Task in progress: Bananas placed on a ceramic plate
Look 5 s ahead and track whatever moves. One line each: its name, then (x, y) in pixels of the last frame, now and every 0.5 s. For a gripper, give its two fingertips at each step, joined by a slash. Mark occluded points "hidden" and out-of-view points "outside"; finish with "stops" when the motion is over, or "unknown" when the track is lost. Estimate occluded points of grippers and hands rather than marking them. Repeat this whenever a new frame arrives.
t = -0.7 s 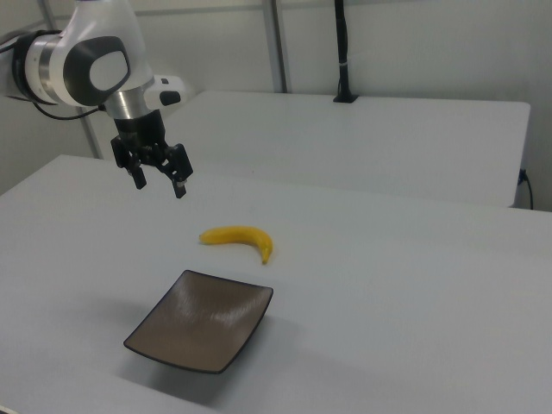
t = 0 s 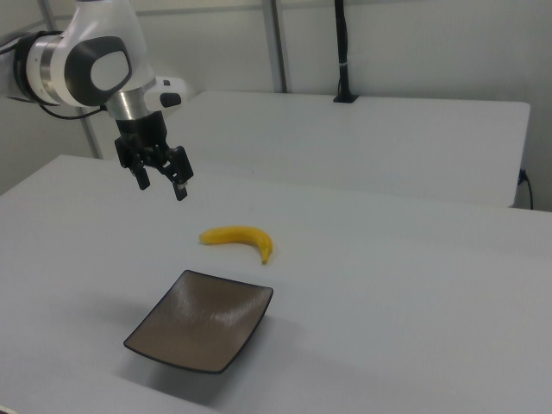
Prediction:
yellow banana: (241, 237) (241, 237) (241, 237) (241, 238) (241, 238) (243, 236) (249, 227) (247, 208) (236, 233) (223, 268) (212, 297)
gripper: (182, 198)/(148, 188) (182, 201)/(160, 183) (204, 202)/(193, 176) (236, 225)/(228, 199) (248, 250)/(239, 225) (250, 248)/(244, 232) (251, 235)/(248, 227) (251, 211)/(248, 203) (232, 219)/(226, 214) (209, 253)/(198, 251) (217, 255)/(186, 250)

